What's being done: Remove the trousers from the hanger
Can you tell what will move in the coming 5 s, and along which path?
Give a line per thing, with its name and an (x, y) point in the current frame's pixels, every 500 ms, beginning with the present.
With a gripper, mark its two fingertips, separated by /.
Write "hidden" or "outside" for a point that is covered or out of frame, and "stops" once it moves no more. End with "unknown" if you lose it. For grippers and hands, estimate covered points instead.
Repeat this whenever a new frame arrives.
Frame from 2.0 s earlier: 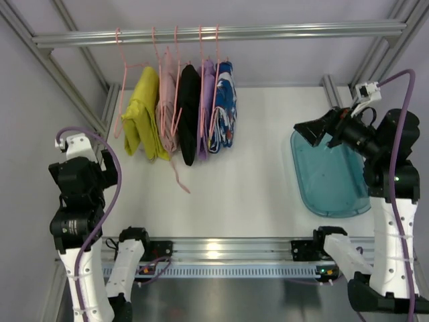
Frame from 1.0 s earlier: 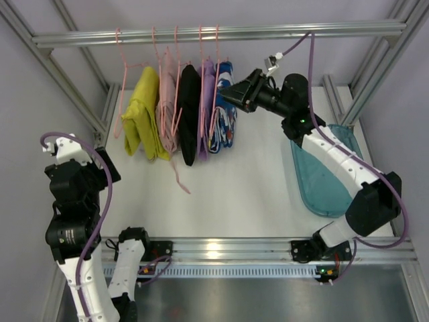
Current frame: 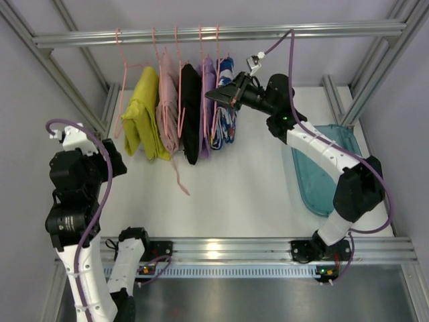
blue patterned trousers: (224, 105) (227, 94) (234, 102) (246, 116) (236, 120) (241, 118) (239, 135) (248, 128) stops
pink wire hanger: (218, 85) (224, 77) (246, 99) (252, 119) (251, 121) (250, 121) (251, 127) (256, 121) (257, 119) stops
robot's left gripper: (89, 162)/(118, 155) (98, 144)/(125, 139) (126, 115)/(151, 120) (177, 99)/(189, 106) (236, 107)/(244, 113) (259, 110)/(262, 110) (262, 112)/(262, 112) (267, 107)/(267, 107) (268, 104)/(268, 104) stops
robot's right gripper: (206, 94)/(206, 94) (212, 90)/(212, 90) (234, 117)/(234, 117) (241, 137)/(241, 137) (242, 139)/(242, 139) (241, 137)/(241, 137) (256, 133)/(264, 122) (266, 160)/(283, 143) (257, 150)/(271, 136) (247, 148)/(263, 131) (251, 144)/(265, 130)

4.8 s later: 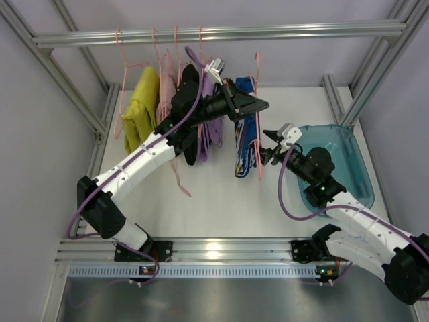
blue patterned trousers: (246, 126) (247, 127) (245, 124) (245, 119) (251, 117) (253, 120) (273, 122) (290, 120) (294, 109) (333, 113) (376, 152)
pink wire hanger: (257, 117) (256, 117) (256, 115) (255, 111) (256, 110) (252, 115) (253, 122) (255, 127) (258, 130) stops
robot's left gripper: (268, 104)/(268, 104) (267, 103)/(267, 103) (266, 102)/(266, 102) (266, 98)/(266, 98) (266, 97)/(266, 96) (262, 104)/(262, 104) (258, 118)/(258, 118) (259, 125)/(259, 125) (261, 127)/(261, 127) (261, 131)/(261, 131) (260, 131)/(260, 131)
robot's right gripper: (251, 143)/(263, 132) (254, 143)/(269, 129) (255, 140)/(271, 127) (251, 132)/(270, 119) (260, 119)/(262, 117) (267, 115)/(267, 115) (288, 106)/(288, 106) (308, 99)/(308, 99) (320, 87)/(320, 87) (362, 90)/(362, 90) (418, 141)/(419, 141)

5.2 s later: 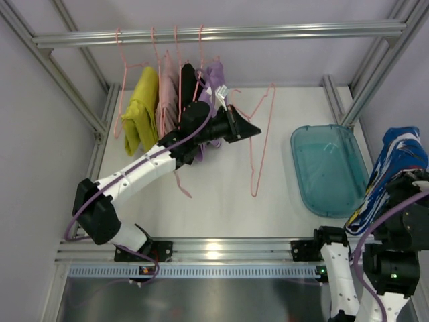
blue patterned trousers: (394, 176) (344, 184) (339, 171) (334, 172) stops
pink wire hanger: (258, 129) (259, 130) (258, 129) (259, 138) (263, 148) (268, 149) (271, 143) (275, 127) (265, 98) (251, 76) (237, 71)
robot's left gripper: (260, 131)/(260, 131) (262, 133)/(262, 133) (260, 132)/(260, 132) (258, 136)/(258, 136) (268, 146)/(268, 146) (273, 143)/(273, 143) (268, 141)/(277, 141) (248, 122)/(268, 128) (214, 87)/(235, 101) (132, 69)/(152, 68) (112, 80)/(131, 75)
robot's right gripper: (420, 164)/(421, 164) (377, 152)/(377, 152) (324, 141)/(342, 149) (306, 129)/(329, 130) (279, 154)/(294, 150) (263, 165)/(273, 163) (266, 163)/(266, 163) (274, 152)/(274, 152) (262, 121)/(262, 121) (246, 92)/(246, 92) (222, 91)/(222, 91)

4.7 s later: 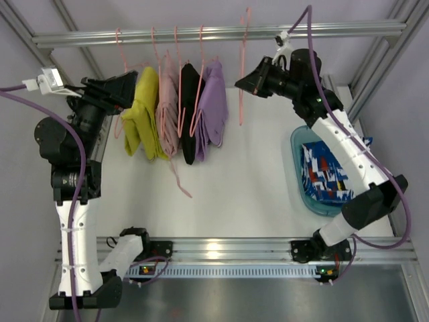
pink wire hanger: (243, 65) (231, 76) stops
purple trousers: (211, 109) (211, 109) (211, 109) (211, 109) (211, 109) (211, 109) (211, 107) (210, 96) (216, 104) (217, 135) (227, 176)
pink wire hanger: (202, 83) (202, 83) (202, 83) (202, 83) (202, 83) (202, 83) (201, 83) (199, 74) (209, 100) (225, 140) (247, 175)
robot's left gripper: (116, 76)/(135, 72) (112, 81)/(130, 76) (118, 81)/(135, 75) (124, 80)/(138, 71) (120, 80)/(134, 70) (120, 80)/(134, 70) (122, 83)/(136, 73) stops
robot's right gripper: (236, 84)/(236, 84) (221, 91)/(223, 92) (232, 96)/(247, 100) (244, 74)/(261, 75) (196, 89)/(209, 94) (187, 84)/(194, 88) (188, 87)/(188, 87) (185, 79)/(185, 79) (196, 105)/(196, 105) (217, 160)/(217, 160) (256, 207)/(256, 207)

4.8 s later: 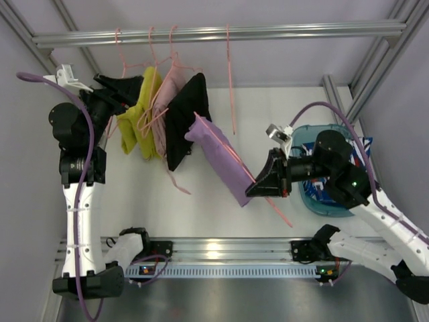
pink wire hanger: (231, 79) (230, 79) (228, 79) (227, 79) (228, 79) (229, 79) (227, 79) (226, 79) (225, 79) (224, 79) (221, 78)
purple trousers: (223, 160) (237, 210) (256, 209) (271, 171) (268, 134) (264, 126) (260, 131) (255, 127) (251, 134) (249, 132) (247, 121)
pink wire hanger: (241, 168) (260, 191) (281, 180) (298, 144) (300, 109) (293, 102) (286, 108) (282, 108) (274, 109) (268, 101) (263, 90)
robot's left gripper: (124, 83)/(140, 76) (124, 83)/(141, 77) (131, 82)/(148, 75) (127, 66)/(145, 63) (195, 62)/(204, 65) (275, 92)/(284, 96) (296, 96)/(305, 97) (300, 97)/(300, 97) (294, 109)/(294, 109) (287, 97)/(287, 97) (276, 77)/(276, 77)
robot's right gripper: (245, 193)/(245, 193) (271, 214)/(271, 214) (281, 191)/(281, 191) (297, 152)/(297, 152) (294, 113)/(294, 113) (289, 105)/(289, 105) (281, 114)/(281, 114) (286, 117)/(291, 115) (288, 149)/(309, 133) (284, 152)/(302, 136) (277, 160)/(290, 142)

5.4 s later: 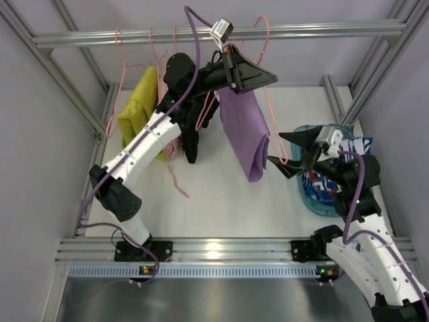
purple trousers: (243, 121) (244, 121) (241, 122) (243, 122) (242, 122) (246, 123) (257, 136) (274, 137) (300, 115) (343, 101) (371, 122)
pink wire hanger: (262, 89) (262, 89) (262, 89) (263, 89) (263, 89) (263, 92) (260, 110) (260, 124) (257, 133) (255, 136) (254, 135)
robot's left gripper: (276, 77)/(276, 77) (277, 78)/(277, 77) (277, 77)/(277, 77) (277, 78)/(277, 78) (278, 77)/(278, 77) (279, 80)/(279, 79) (275, 100)/(275, 100) (273, 113)/(273, 113) (272, 126)/(272, 126) stops
robot's right gripper: (267, 155)/(277, 135) (266, 148)/(275, 131) (266, 146)/(274, 130) (267, 138)/(272, 130) (259, 140)/(266, 126) (263, 122)/(263, 122) (284, 115)/(284, 115) (306, 106)/(306, 106) (337, 81)/(337, 81) (386, 61)/(386, 61) (425, 108)/(425, 108)

